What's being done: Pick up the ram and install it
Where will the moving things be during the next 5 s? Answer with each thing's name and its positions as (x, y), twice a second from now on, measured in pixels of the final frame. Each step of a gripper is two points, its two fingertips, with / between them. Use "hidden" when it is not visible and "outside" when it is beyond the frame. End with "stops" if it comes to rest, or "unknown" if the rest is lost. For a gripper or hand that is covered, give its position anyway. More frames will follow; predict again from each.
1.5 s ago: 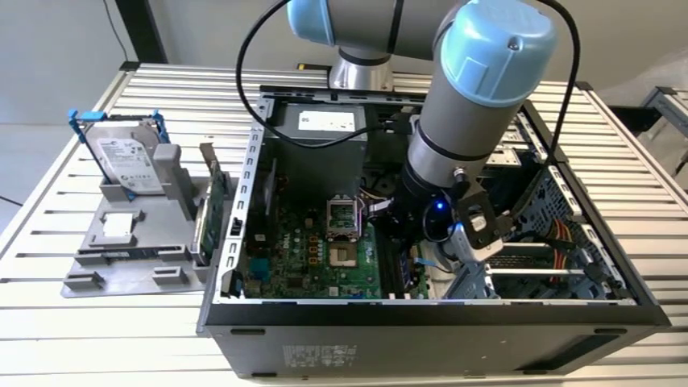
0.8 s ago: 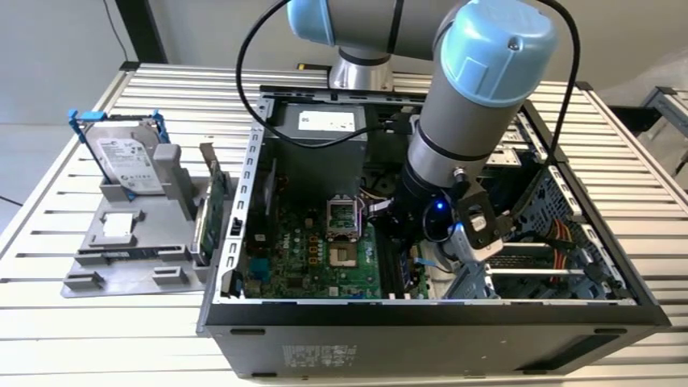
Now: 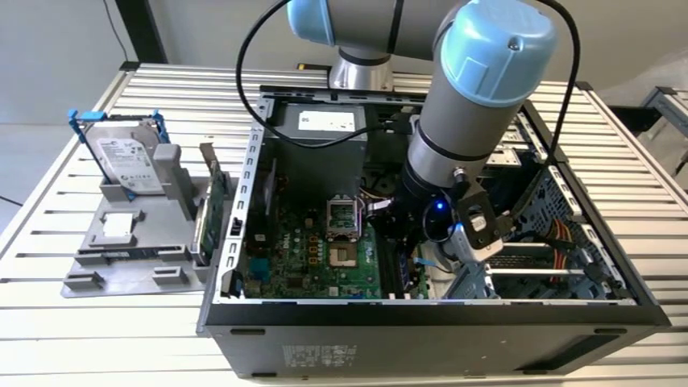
gripper: (433, 245)/(374, 242) (434, 243)/(375, 240) (437, 237)/(376, 233) (439, 234)/(377, 230) (441, 230)/(378, 226) (442, 227)/(379, 223) (408, 230)/(408, 230) stops

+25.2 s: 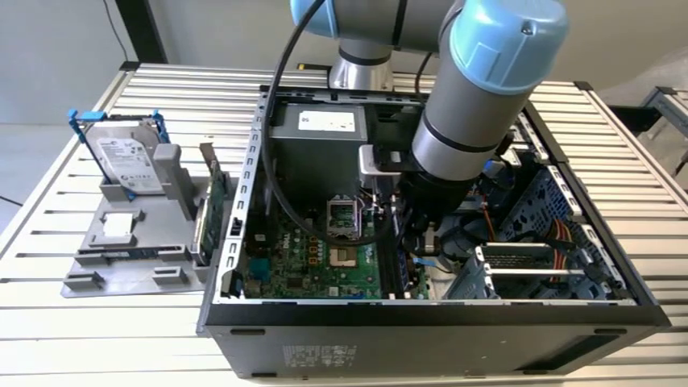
gripper: (402, 246)/(402, 246) (402, 247)/(402, 247) (402, 246)/(402, 246) (404, 242)/(404, 242) (405, 238)/(405, 238) (407, 233)/(407, 233) (408, 231)/(408, 231) (409, 228)/(409, 228) (411, 222)/(411, 222) (413, 217)/(413, 217) (415, 211)/(415, 211)

